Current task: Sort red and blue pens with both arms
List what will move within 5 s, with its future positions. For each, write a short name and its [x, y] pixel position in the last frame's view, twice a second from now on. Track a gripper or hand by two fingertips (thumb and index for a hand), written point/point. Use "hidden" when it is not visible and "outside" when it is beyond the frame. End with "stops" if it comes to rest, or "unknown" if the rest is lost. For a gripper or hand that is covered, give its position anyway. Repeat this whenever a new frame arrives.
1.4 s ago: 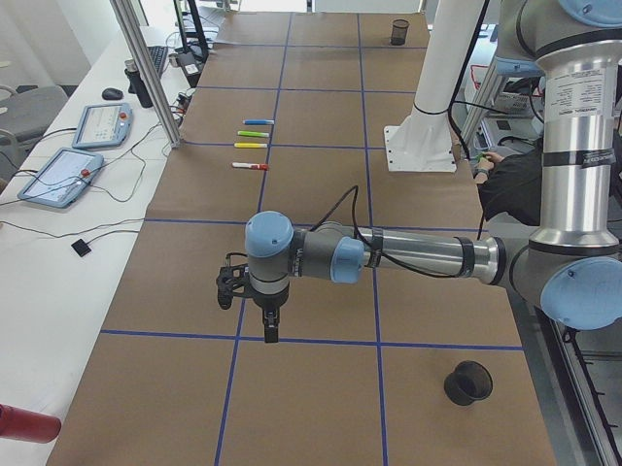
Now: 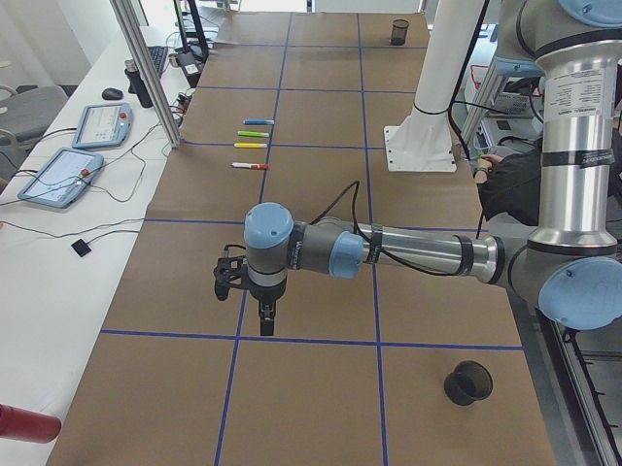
robot's left gripper: [267, 333]/[268, 299] [266, 330]/[267, 296] [256, 320]/[259, 287] [244, 291]/[250, 260] [233, 240]/[240, 214] [241, 191]/[247, 170] [248, 169]/[253, 151] [255, 164]/[259, 148] [258, 170]/[262, 155] [261, 171]/[264, 158] [262, 171]/[264, 161]
robot's right gripper: [310, 10]/[316, 4] [309, 10]/[314, 3] [302, 7]/[307, 1] [300, 9]/[304, 3] [300, 12]/[303, 6] [300, 14]/[303, 8] [290, 24]/[291, 19] [282, 33]/[282, 26] [278, 37]/[280, 30] stops

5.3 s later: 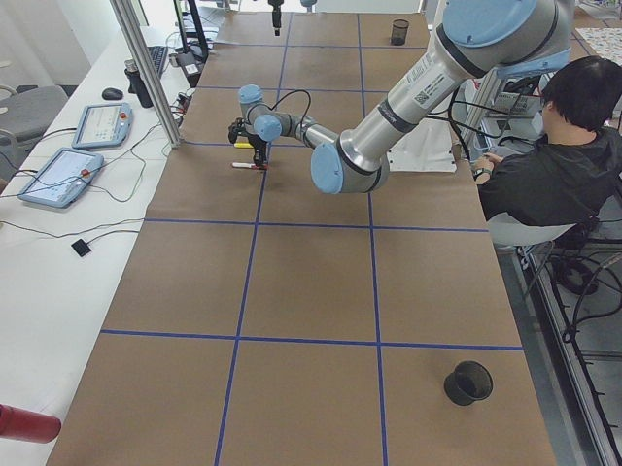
white pen with red cap: [250, 166] [246, 161] [243, 155] [238, 155] [233, 162] [227, 168] [224, 171] stops
robot's left gripper: [262, 171]/[264, 162] [263, 169]/[263, 166] [260, 160]/[260, 157] [245, 159]/[245, 156] [236, 172]/[236, 169] [241, 174]/[241, 170] stops
robot's right gripper: [278, 38]/[280, 31] [278, 38]/[280, 31] [278, 38]/[279, 31] [273, 50]/[274, 41] [266, 73]/[269, 63] [261, 100]/[265, 89] [263, 117]/[266, 106] [266, 124]/[268, 113] stops

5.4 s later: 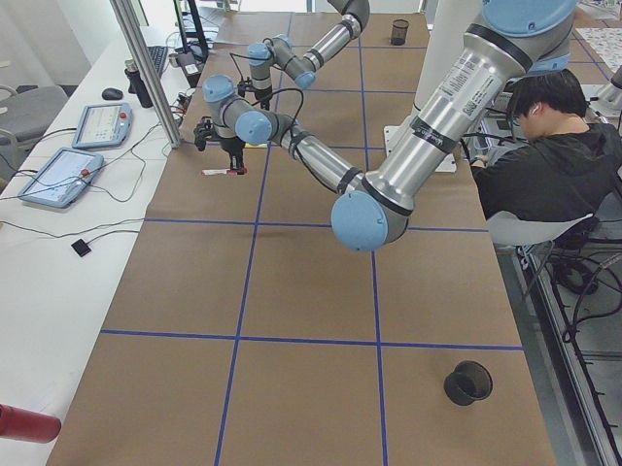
white pen with red cap: [224, 172] [224, 171] [224, 171] [224, 170] [219, 177] [211, 187] [206, 202] [216, 226] [248, 263] [279, 299] [293, 298]
blue pen: hidden hidden hidden hidden hidden hidden [251, 60] [268, 37] [297, 22] [326, 7] [354, 2]
robot's left gripper: [241, 175]/[241, 171] [241, 174]/[241, 170] [241, 174]/[241, 170] [241, 173]/[242, 170] [239, 175]/[239, 171] [227, 189]/[228, 185] [220, 209]/[222, 206] [231, 236]/[233, 232] [256, 286]/[259, 282] [297, 314]/[299, 309] [319, 306]/[322, 302]
robot's right gripper: [267, 126]/[268, 119] [268, 126]/[268, 120] [267, 125]/[268, 121] [267, 124]/[267, 121] [261, 114]/[262, 112] [257, 91]/[257, 89] [260, 60]/[260, 57] [276, 34]/[275, 32] [296, 18]/[295, 16] [332, 8]/[331, 6] outside

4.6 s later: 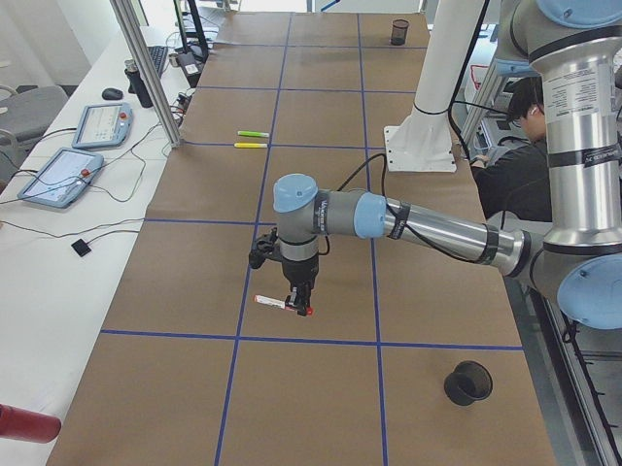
white pen with red cap: [284, 305] [294, 297] [301, 292] [302, 290] [302, 288] [303, 287] [304, 286] [305, 288] [312, 297] [364, 345] [416, 393]
blue pen: [330, 5] [358, 2] [380, 1] [392, 2] [403, 4] [405, 14] [404, 25] [402, 29] stops
hand on the left: [485, 158]/[478, 156] [487, 154]/[482, 153] [491, 145]/[489, 143] [501, 127]/[502, 119] [512, 109]/[516, 96] [511, 114]/[513, 103] [509, 124]/[508, 115] [512, 118]/[510, 109] [511, 104]/[514, 91] [510, 106]/[512, 95] [509, 110]/[509, 99]
robot's left gripper: [302, 314]/[304, 310] [320, 305]/[322, 301] [323, 301]/[325, 296] [322, 300]/[324, 296] [322, 298]/[324, 294] [322, 297]/[324, 293] [323, 297]/[325, 292] [324, 298]/[326, 293] [338, 314]/[339, 309] [375, 359]/[375, 353] [444, 390]/[441, 383]
robot's right gripper: [338, 6]/[337, 4] outside outside [411, 1]/[412, 1] [410, 3]/[411, 3] [410, 6]/[411, 5] [411, 8]/[412, 7] [403, 7]/[409, 4] [381, 6]/[384, 0] [347, 1]/outside [319, 4]/outside

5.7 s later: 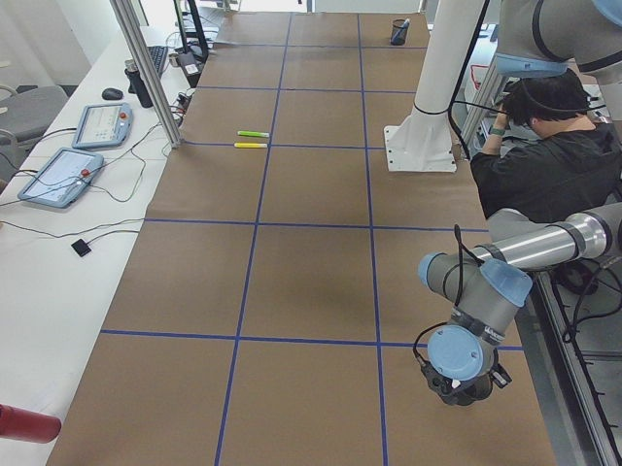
hand on the left: [510, 113]/[509, 102] [510, 112]/[510, 103] [509, 110]/[512, 102] [510, 107]/[513, 98] [511, 103]/[514, 94] [516, 115]/[519, 105] [519, 124]/[520, 115] [513, 116]/[511, 106] [511, 119]/[509, 108] [509, 122]/[508, 110] [513, 119]/[512, 107]
robot's left gripper: [491, 360]/[485, 354] [501, 346]/[495, 341] [500, 348]/[494, 343] [501, 349]/[494, 344] [511, 358]/[481, 336] [475, 354]/[444, 324] [390, 367]/[377, 326] [322, 358]/[322, 317] [296, 332]/[298, 296] stops
robot's right gripper: [301, 8]/[306, 0] [300, 9]/[305, 2] [299, 11]/[304, 4] [299, 11]/[303, 4] [299, 11]/[303, 5] [297, 11]/[301, 4] [295, 16]/[298, 8] stops

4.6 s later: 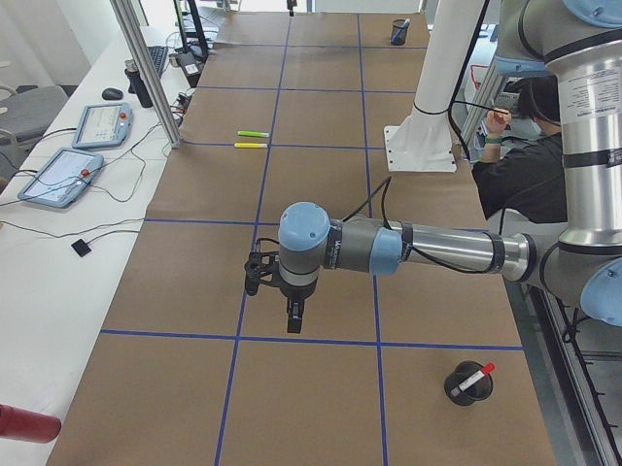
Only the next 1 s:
hand on the left: [508, 122]/[507, 111] [513, 118]/[512, 107] [518, 115]/[517, 103]

